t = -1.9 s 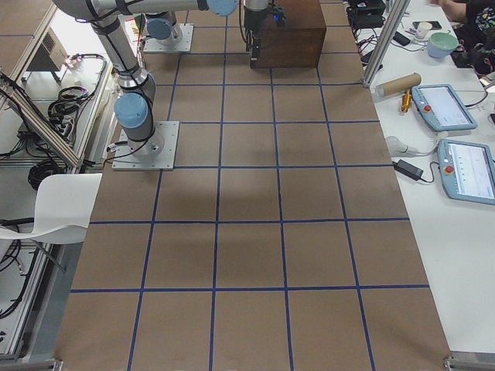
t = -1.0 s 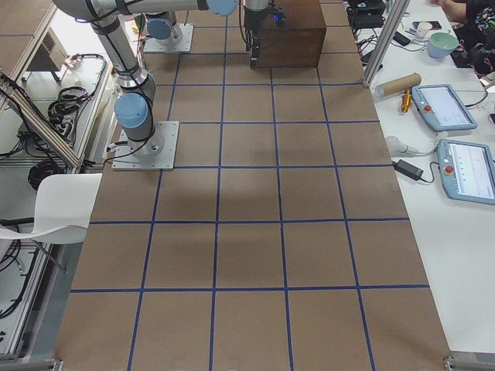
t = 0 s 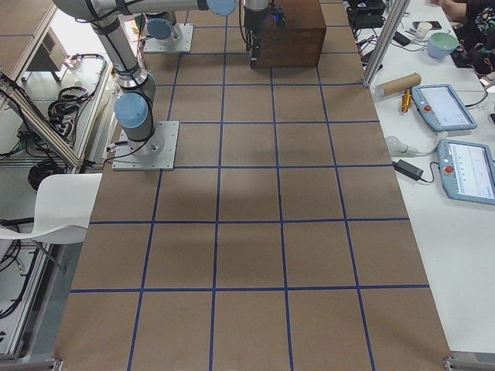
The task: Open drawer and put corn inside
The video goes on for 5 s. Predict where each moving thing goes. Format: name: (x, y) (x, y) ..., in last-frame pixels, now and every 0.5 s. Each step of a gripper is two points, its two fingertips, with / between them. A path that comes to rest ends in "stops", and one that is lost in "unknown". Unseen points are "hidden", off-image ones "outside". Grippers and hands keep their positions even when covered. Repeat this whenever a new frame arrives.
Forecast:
robot's left gripper: outside outside outside outside outside outside/(279, 1) (277, 5)/(278, 6) (276, 9)/(277, 10) (275, 12)/(276, 13) stops

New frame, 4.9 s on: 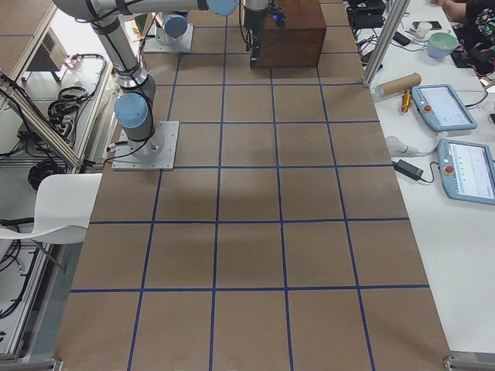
robot's left gripper: (275, 13)/(277, 14) (274, 12)/(275, 13) (273, 9)/(274, 11) (272, 7)/(273, 9) (271, 5)/(273, 7) (270, 3)/(272, 6) (269, 2)/(271, 5) (269, 1)/(271, 4) outside outside outside

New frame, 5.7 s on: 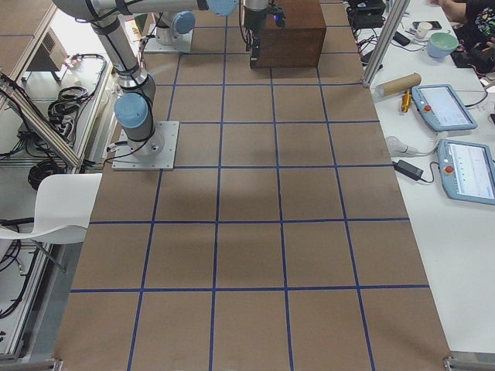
robot's left gripper: outside outside outside/(261, 4) (259, 1)/(261, 8) (259, 3)/(261, 9) (260, 3)/(261, 8) (261, 4)/(261, 6) (261, 5)/(261, 6) (261, 5)/(261, 6) outside outside

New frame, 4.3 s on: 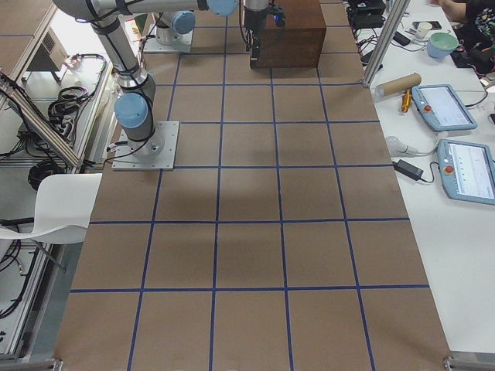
robot's left gripper: (262, 1)/(262, 2) outside outside outside outside outside outside outside outside outside outside

